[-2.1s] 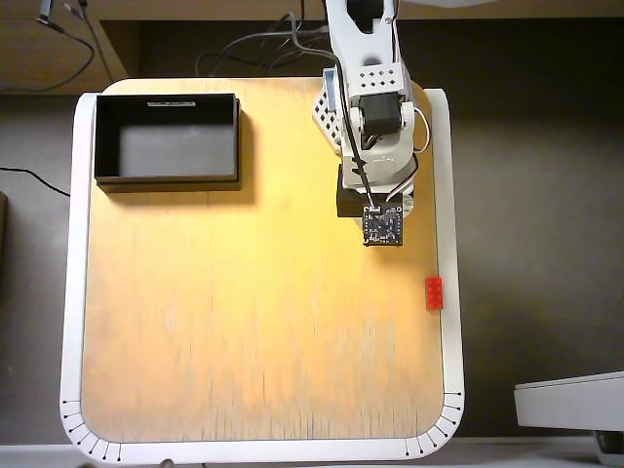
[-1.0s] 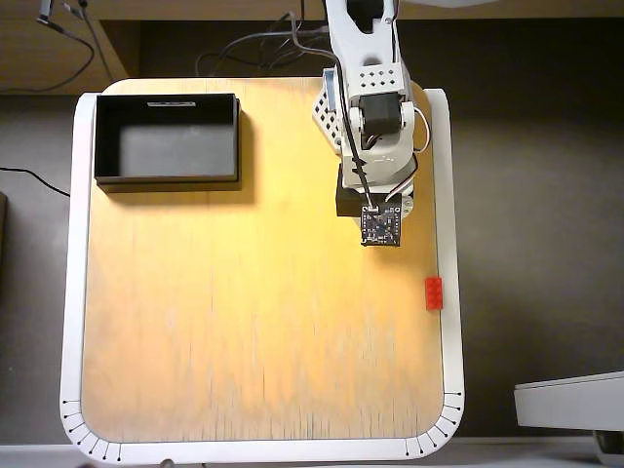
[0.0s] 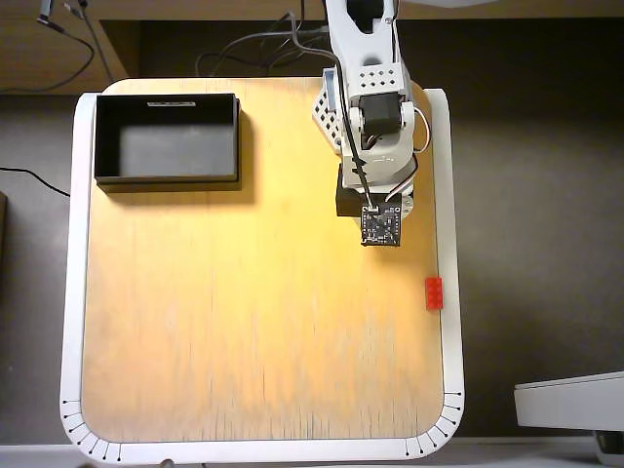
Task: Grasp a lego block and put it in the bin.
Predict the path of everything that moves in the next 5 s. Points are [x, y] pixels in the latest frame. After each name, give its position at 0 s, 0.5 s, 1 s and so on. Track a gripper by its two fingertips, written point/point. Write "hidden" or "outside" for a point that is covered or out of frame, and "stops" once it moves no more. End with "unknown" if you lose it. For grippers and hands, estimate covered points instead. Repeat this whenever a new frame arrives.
gripper: [430, 322]/[430, 322] [430, 322]/[430, 322] [430, 322]/[430, 322] [417, 324]/[416, 324] [425, 373]/[425, 373] [490, 390]/[487, 390] [540, 400]/[523, 397] [558, 399]/[523, 395] [537, 424]/[505, 414] [525, 434]/[494, 422] [523, 433]/[493, 421]

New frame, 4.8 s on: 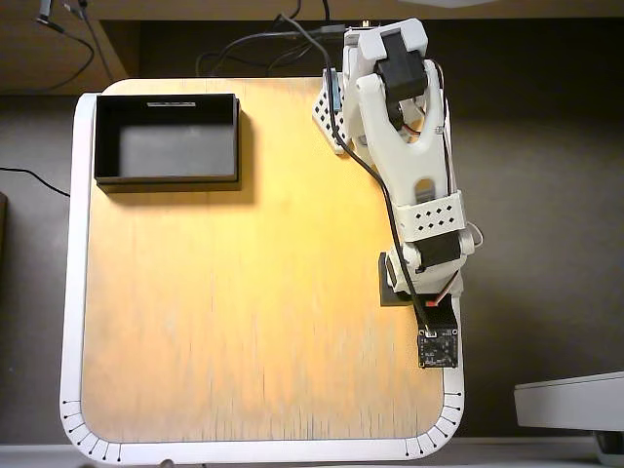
red lego block: [434, 293] [434, 293] [433, 294] [432, 295] [432, 296] hidden [203, 211] [193, 193] [177, 163] [161, 133] [160, 131]
gripper: [523, 433]/[493, 421] [524, 432]/[494, 421] [527, 436]/[508, 429] [527, 435]/[519, 432] [525, 441]/[517, 438] [424, 448]/[418, 445] [143, 354]/[144, 351] [25, 200]/[31, 201] outside outside outside/[7, 173]

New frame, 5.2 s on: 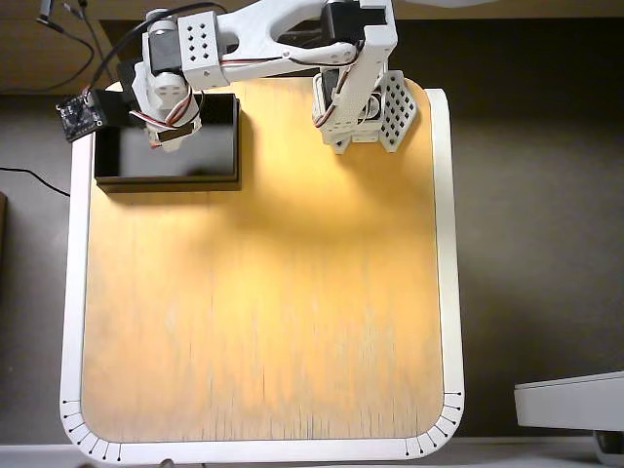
red lego block: [164, 137] [172, 142] [177, 148] stops
gripper: outside/[7, 173] [2, 165]/[16, 168] [0, 155]/[31, 164] [2, 184]/[41, 189] [96, 338]/[103, 326] [285, 435]/[284, 434] [448, 404]/[447, 404] [448, 333]/[448, 333] [443, 321]/[442, 321] [439, 320]/[439, 320] [431, 322]/[431, 322]

